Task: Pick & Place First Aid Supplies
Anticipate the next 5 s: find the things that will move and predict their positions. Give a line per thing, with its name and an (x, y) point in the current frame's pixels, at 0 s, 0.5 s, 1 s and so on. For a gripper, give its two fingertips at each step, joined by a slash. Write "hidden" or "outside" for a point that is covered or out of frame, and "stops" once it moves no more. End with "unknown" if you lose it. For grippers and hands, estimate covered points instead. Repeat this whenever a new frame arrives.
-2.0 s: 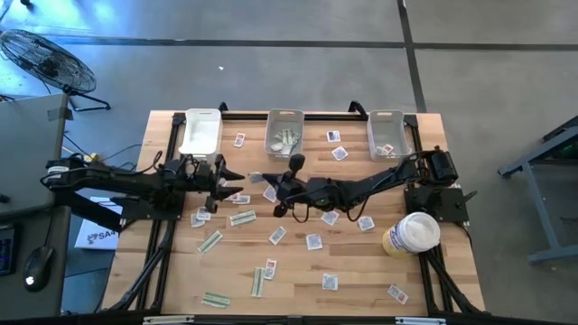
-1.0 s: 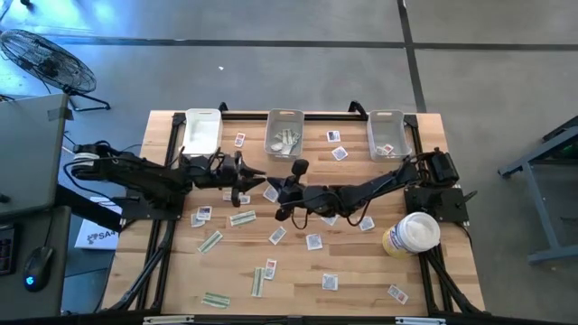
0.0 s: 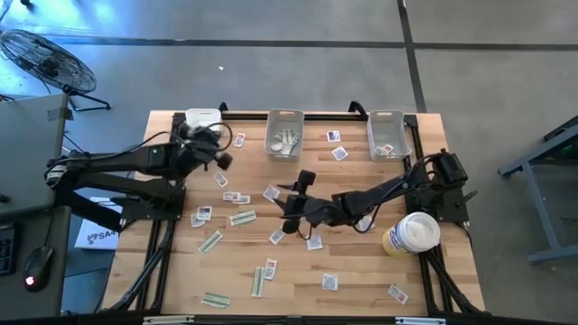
robot's left gripper: (219, 132)/(219, 132) (199, 128)/(199, 128) (199, 134)/(199, 134) (201, 135)/(208, 137) (212, 132)/(219, 135) (239, 154)/(244, 159) (238, 155)/(243, 160) (245, 160)/(250, 166) (266, 190)/(267, 197) stops
robot's right gripper: (273, 198)/(277, 186) (273, 201)/(276, 189) (274, 216)/(274, 205) (275, 203)/(276, 193) (274, 194)/(278, 184) (273, 195)/(276, 186) (278, 192)/(279, 189) (281, 190)/(281, 190) (280, 196)/(280, 196) (276, 196)/(276, 196) (274, 194)/(274, 194)

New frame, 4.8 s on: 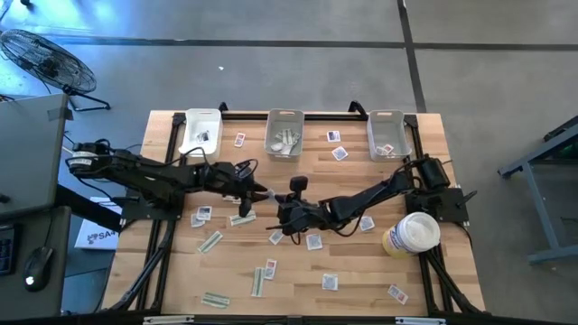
square white wipe packet: (272, 195) (269, 191) hidden hidden hidden hidden hidden hidden (210, 141) stops
robot's left gripper: (268, 191)/(269, 197) (269, 189)/(269, 192) (261, 182)/(261, 182) (214, 137)/(214, 137) (198, 124)/(198, 124) (202, 131)/(202, 131) (202, 130)/(207, 134) (213, 133)/(218, 138) (216, 181)/(219, 188) (203, 198)/(207, 204) (200, 200)/(204, 206)
robot's right gripper: (275, 196)/(275, 196) (272, 193)/(272, 192) (273, 194)/(275, 187) (279, 201)/(281, 193) (285, 203)/(288, 194) (285, 205)/(287, 196) (284, 205)/(285, 196) (294, 202)/(296, 193) stops

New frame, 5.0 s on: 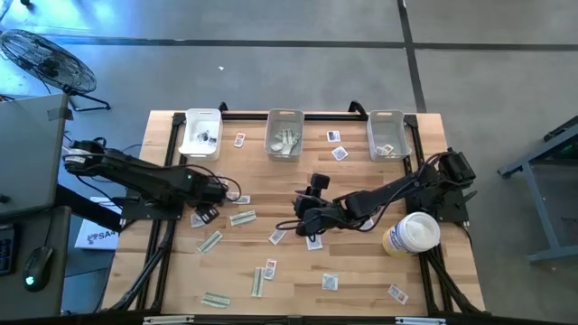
robot's left gripper: (200, 200)/(204, 206) (198, 204)/(202, 209) (200, 201)/(200, 201) (216, 186)/(216, 187) (208, 133)/(208, 133) (199, 130)/(199, 130) (195, 134)/(197, 135) (196, 138)/(203, 144) (212, 198)/(215, 207) (211, 210)/(213, 219) (208, 211)/(209, 219)

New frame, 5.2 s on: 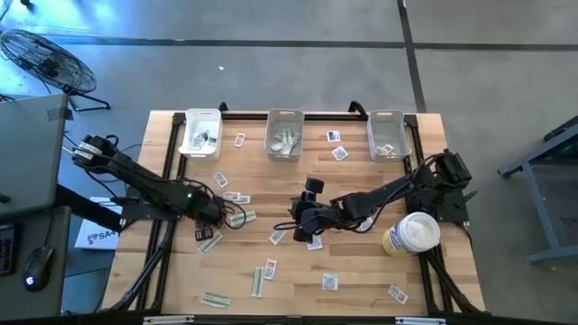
robot's left gripper: (208, 213)/(209, 218) (215, 215)/(215, 215) (237, 176)/(238, 177) (217, 125)/(217, 125) (204, 129)/(206, 130) (202, 133)/(208, 135) (221, 133)/(226, 137) (246, 162)/(248, 167) (253, 175)/(254, 181) (253, 176)/(254, 182) (258, 177)/(259, 183)
robot's right gripper: (288, 209)/(290, 200) (288, 209)/(290, 200) (288, 209)/(290, 200) (288, 211)/(290, 202) (288, 211)/(290, 202) (288, 212)/(290, 203) (319, 215)/(321, 206) (317, 232)/(317, 223) (315, 239)/(314, 231) stops

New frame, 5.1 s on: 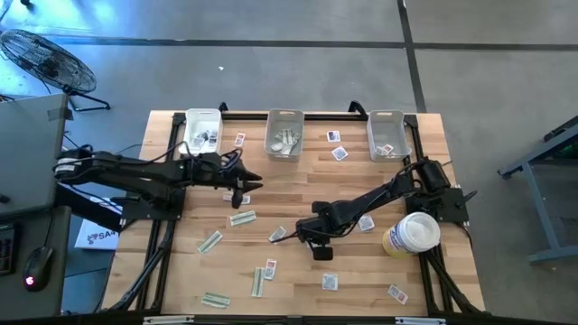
square white wipe packet: (312, 241) hidden hidden hidden hidden (287, 191) hidden hidden hidden hidden hidden
robot's left gripper: (262, 179)/(263, 184) (274, 191)/(274, 197) (281, 198)/(280, 203) (291, 196)/(291, 203) (295, 192)/(296, 201) (293, 195)/(293, 195) (247, 160)/(247, 160) (203, 124)/(203, 124) (203, 128)/(203, 128) (208, 132)/(212, 135) (207, 127)/(212, 130)
robot's right gripper: (316, 235)/(316, 232) (316, 233)/(316, 233) (309, 209)/(309, 209) (302, 198)/(302, 197) (299, 195)/(299, 194) (296, 200)/(296, 197) (294, 207)/(296, 195) (285, 215)/(286, 204) (286, 218)/(287, 206) (299, 219)/(300, 208) (313, 224)/(314, 213)

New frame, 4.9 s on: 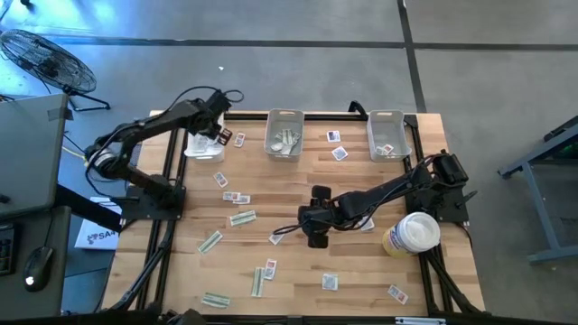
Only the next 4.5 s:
square white wipe packet: hidden hidden (330, 217) hidden hidden hidden hidden hidden hidden (290, 186)
robot's left gripper: (207, 127)/(211, 129) (218, 146)/(222, 149) (239, 162)/(241, 166) (239, 164)/(242, 168) (239, 162)/(242, 166) (240, 162)/(243, 166) (240, 162)/(243, 166) (246, 165)/(249, 169) (270, 185)/(270, 191) (278, 184)/(276, 196)
robot's right gripper: (307, 222)/(308, 211) (329, 223)/(331, 213) (325, 210)/(330, 201) (329, 212)/(329, 202) (328, 213)/(327, 203) (327, 211)/(327, 207) (327, 209)/(327, 207) (323, 202)/(323, 202) (297, 188)/(297, 188) (296, 179)/(296, 179)

